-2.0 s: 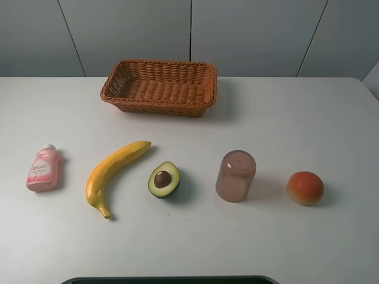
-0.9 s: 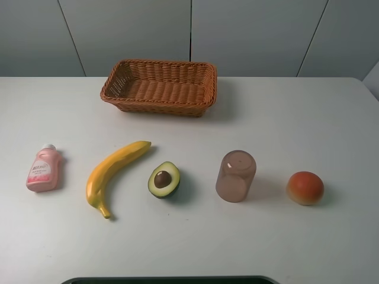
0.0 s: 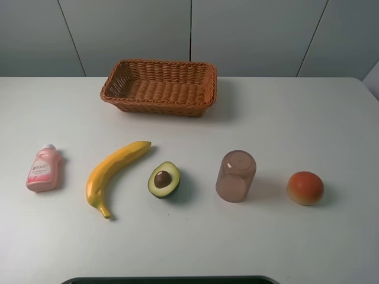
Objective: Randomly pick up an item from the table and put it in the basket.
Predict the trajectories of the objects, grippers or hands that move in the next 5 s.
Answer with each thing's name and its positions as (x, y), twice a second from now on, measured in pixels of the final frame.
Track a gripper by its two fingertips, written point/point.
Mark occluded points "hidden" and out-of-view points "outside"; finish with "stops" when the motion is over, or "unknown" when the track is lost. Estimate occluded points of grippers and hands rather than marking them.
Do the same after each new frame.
avocado half: (164, 180) (164, 180) (164, 180) (164, 180) (164, 180) (164, 180) (164, 180) (164, 180) (164, 180) (164, 176) (163, 154)
black robot gripper: outside outside outside outside (268, 50)/(317, 38) (181, 107)/(232, 94) (149, 161)/(200, 154) (142, 186)/(192, 177) (140, 192)/(188, 184) (139, 192)/(185, 184) (143, 169)/(183, 162)

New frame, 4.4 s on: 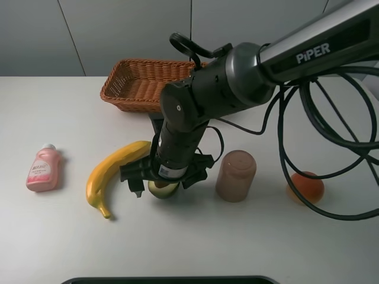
avocado half: (164, 180) (163, 158) (161, 137) (162, 99) (178, 20) (169, 46) (182, 63) (196, 79) (193, 83) (189, 86) (188, 87)
black robot gripper: (139, 197)/(185, 189) (142, 174)/(183, 166) (146, 151)/(182, 144) (152, 110)/(182, 103) (168, 30)/(197, 23) (157, 55)/(180, 51) (151, 70)/(183, 63) (146, 86)/(187, 76) outside outside outside

